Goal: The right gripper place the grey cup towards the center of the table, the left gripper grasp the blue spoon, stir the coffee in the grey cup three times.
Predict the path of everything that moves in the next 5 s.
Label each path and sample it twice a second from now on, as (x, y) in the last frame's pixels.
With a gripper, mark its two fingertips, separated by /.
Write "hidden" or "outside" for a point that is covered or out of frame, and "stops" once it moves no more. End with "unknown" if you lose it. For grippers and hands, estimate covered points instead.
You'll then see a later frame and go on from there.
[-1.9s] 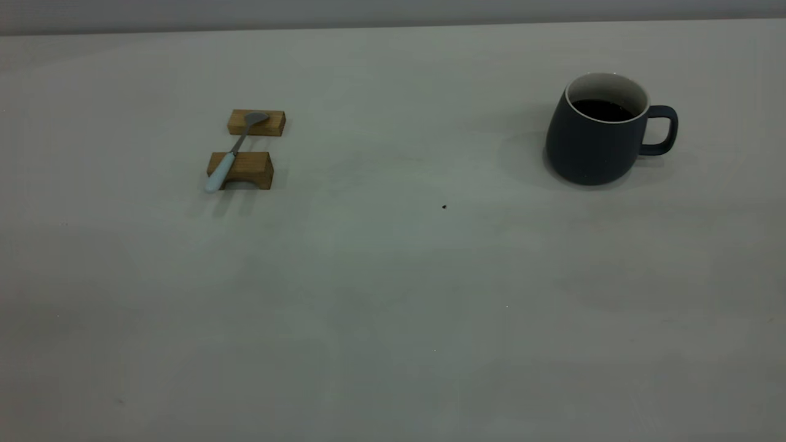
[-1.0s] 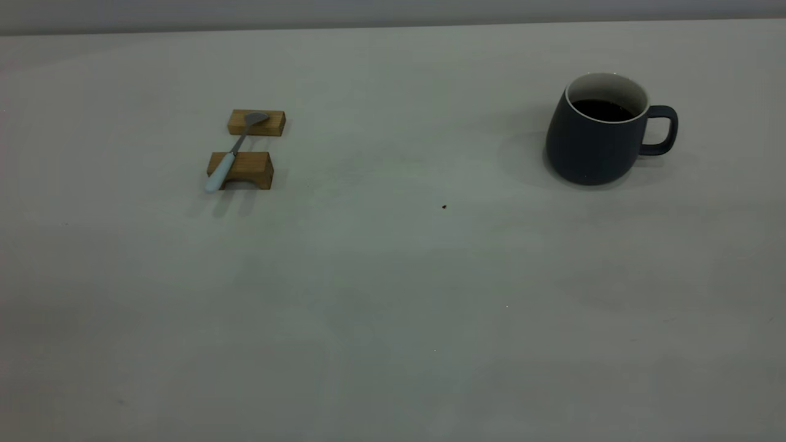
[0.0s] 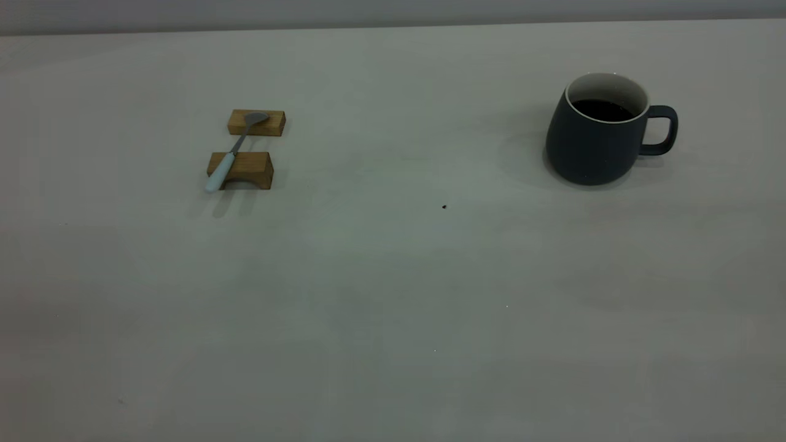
dark grey coffee cup: (604, 129) (604, 129) (604, 129) (604, 129) (604, 129) (604, 129) (604, 129) (586, 132) (521, 144) (455, 155) (421, 161)
robot's right gripper: outside outside outside outside (718, 135)/(732, 89) (696, 130)/(701, 86) (682, 141)/(686, 99) (649, 153)/(655, 118) (604, 156)/(608, 147) (485, 180)/(490, 170) (460, 178)/(468, 164)

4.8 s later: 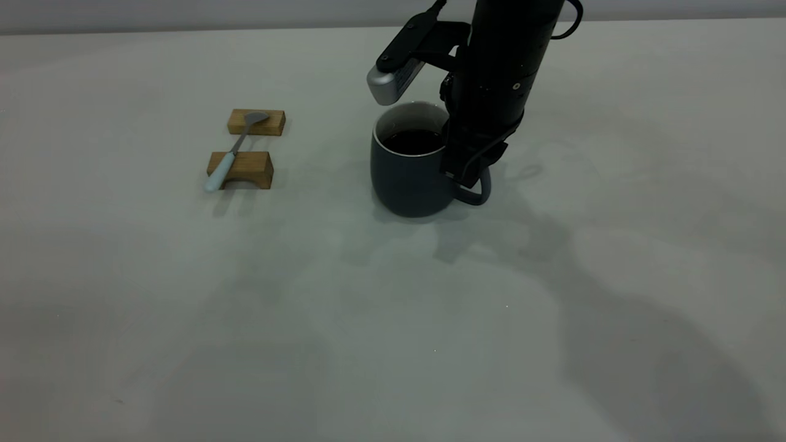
robot's right gripper: (462, 177)/(468, 167) (461, 174)/(484, 137) (551, 76)/(600, 35) outside outside outside outside outside outside outside outside

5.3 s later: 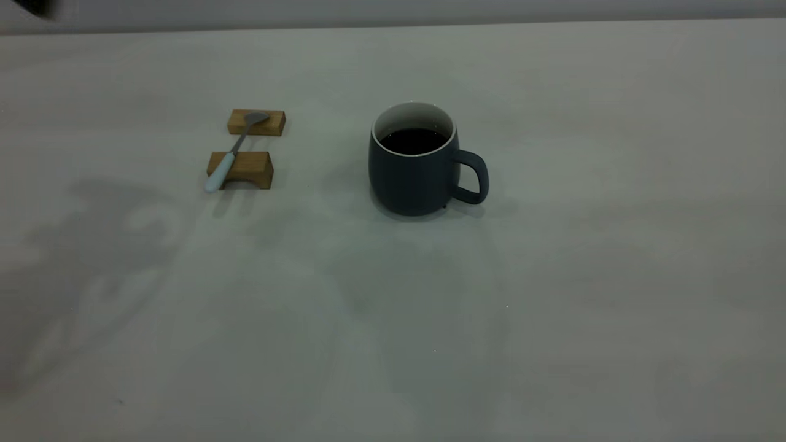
blue-handled spoon: (235, 152) (235, 152) (241, 151) (247, 150) (247, 125) (230, 39) (239, 10) (355, 12) (408, 58) (429, 84) (438, 99)
robot's left gripper: outside/(51, 7) (147, 138)/(206, 145) (171, 197)/(224, 204) (213, 194)/(256, 199) (232, 190)/(243, 191) (201, 57)/(215, 55) outside outside (442, 4)/outside (454, 57)/(454, 48) (472, 69)/(474, 58)

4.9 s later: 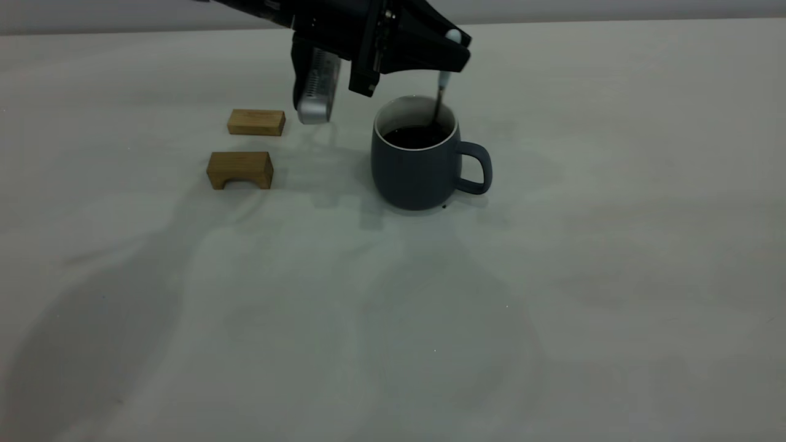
dark grey coffee cup: (424, 153) (424, 154) (424, 155) (424, 156) (422, 157) (419, 158) (415, 162) (414, 163) (411, 170) stops
blue-handled spoon: (440, 98) (430, 103) (421, 108) (412, 113) (414, 119) (417, 125) (412, 122) (425, 128) (406, 136) (405, 143) (423, 150)
robot's left gripper: (466, 65)/(467, 55) (457, 96)/(459, 88) (433, 70)/(433, 61) (435, 81)/(438, 72) (422, 89)/(424, 80) (450, 75)/(453, 65) (431, 105)/(433, 96) (469, 87)/(472, 76) (432, 122)/(435, 114) (417, 121)/(422, 110) (381, 118)/(409, 80)

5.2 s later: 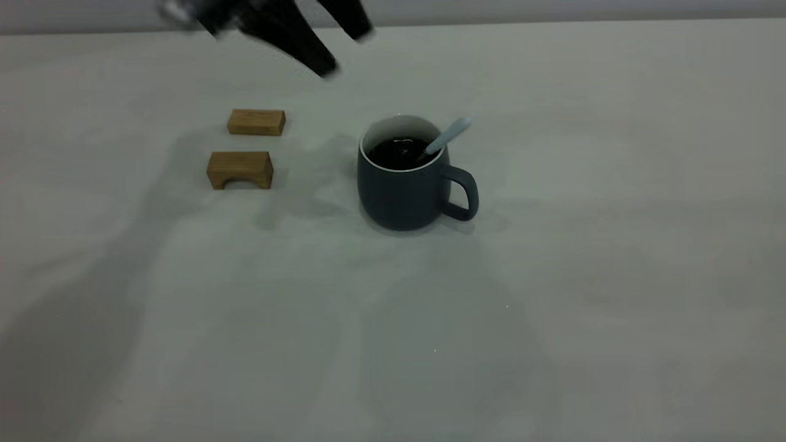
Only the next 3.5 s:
robot's left gripper: (338, 81)/(372, 43) outside outside outside outside outside outside outside

